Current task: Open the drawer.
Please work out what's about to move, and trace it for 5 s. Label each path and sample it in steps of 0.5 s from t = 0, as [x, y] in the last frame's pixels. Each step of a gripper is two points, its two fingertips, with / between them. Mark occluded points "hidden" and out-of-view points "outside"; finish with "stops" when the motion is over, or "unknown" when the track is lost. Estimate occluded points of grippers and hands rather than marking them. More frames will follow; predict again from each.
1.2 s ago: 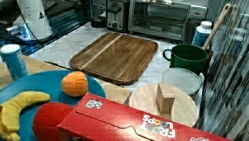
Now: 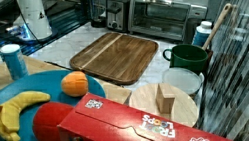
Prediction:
black robot gripper: outside outside outside outside [74, 71]/[93, 67] [83, 71]/[100, 65] [93, 72]/[108, 63] [100, 72]/[113, 63] [93, 75]/[109, 69] [86, 78]/[104, 75] [81, 78]/[101, 77]

